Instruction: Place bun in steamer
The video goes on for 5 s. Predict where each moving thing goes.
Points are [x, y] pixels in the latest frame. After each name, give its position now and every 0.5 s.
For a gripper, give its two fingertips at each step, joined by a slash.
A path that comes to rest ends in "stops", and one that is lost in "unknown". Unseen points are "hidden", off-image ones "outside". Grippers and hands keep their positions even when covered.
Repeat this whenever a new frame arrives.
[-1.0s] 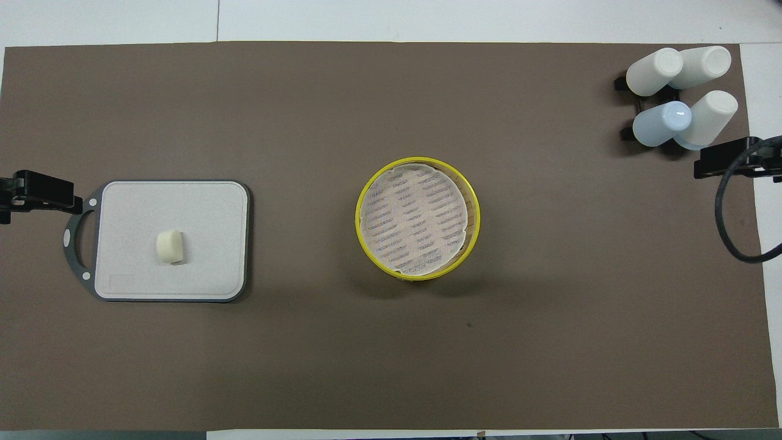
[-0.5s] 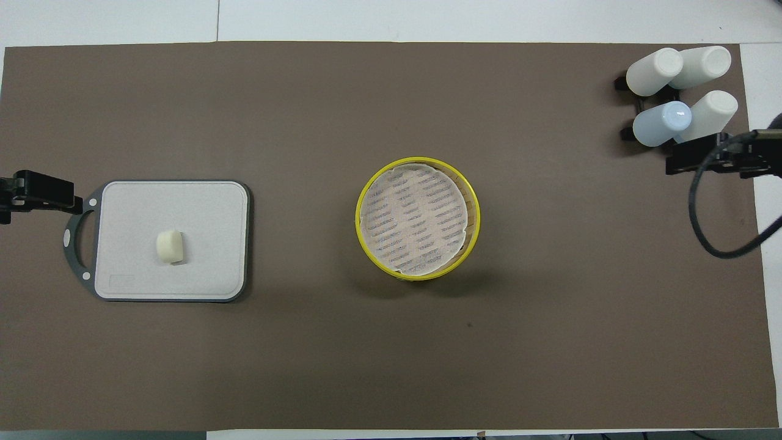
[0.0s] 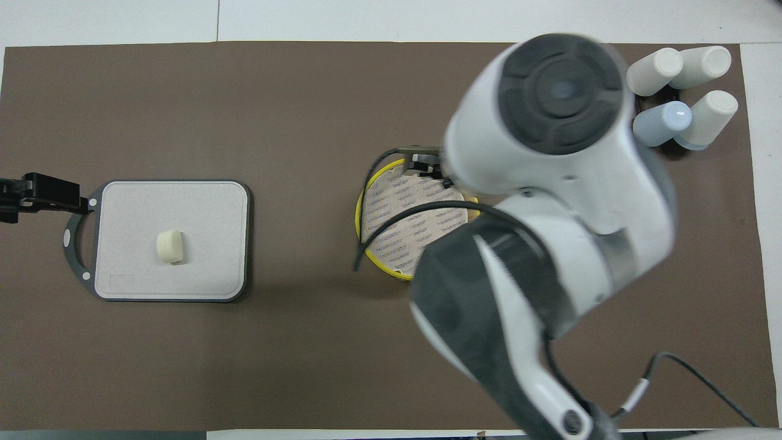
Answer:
small white bun: [171, 247] [171, 247] [171, 247] [171, 247] [170, 245] [192, 218] [254, 181] hidden hidden hidden [413, 226]
yellow-rimmed steamer lid with white liner: [418, 218] [418, 218] [418, 218] [418, 218] [419, 218] [457, 205] [535, 154] hidden hidden hidden [575, 144]
robot's left gripper: [80, 205]/[14, 214] [144, 234]/[93, 242] [182, 243]/[139, 249] [187, 241]/[153, 246] [179, 243]/[165, 245] [179, 208]/[163, 212] [306, 172]/[289, 179] [411, 211]/[396, 216] [419, 222]/[402, 226] [429, 216]/[385, 227] [275, 174]/[222, 192]
robot's right gripper: [487, 178]/[425, 172] [388, 189]/[336, 183] [386, 210]/[338, 207] [381, 227]/[342, 226] [362, 226]/[357, 226] [382, 220]/[378, 220] [485, 157]/[480, 158] [554, 149]/[549, 150] [562, 149]/[557, 150] [558, 145]/[552, 146] [528, 143]/[522, 143]

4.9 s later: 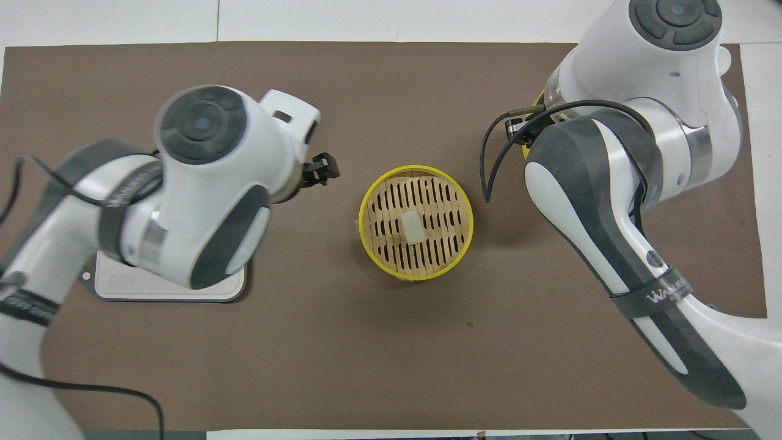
yellow-rimmed steamer lid with white liner: [594, 137] [503, 170] [414, 208] [416, 212] stops
robot's left gripper: [321, 177]/[270, 196] [144, 184]/[82, 199] [105, 206]/[38, 217] [103, 211]/[35, 222] [93, 210]/[25, 221] stops
robot's right gripper: [534, 141]/[529, 142] [436, 176]/[430, 176] [357, 210]/[352, 210] [364, 211]/[359, 211] [361, 217]/[356, 217] [362, 221]/[355, 221] [376, 216]/[338, 215] [476, 152]/[419, 144] [689, 173]/[619, 168] [751, 210]/[681, 207] [754, 196]/[683, 198]

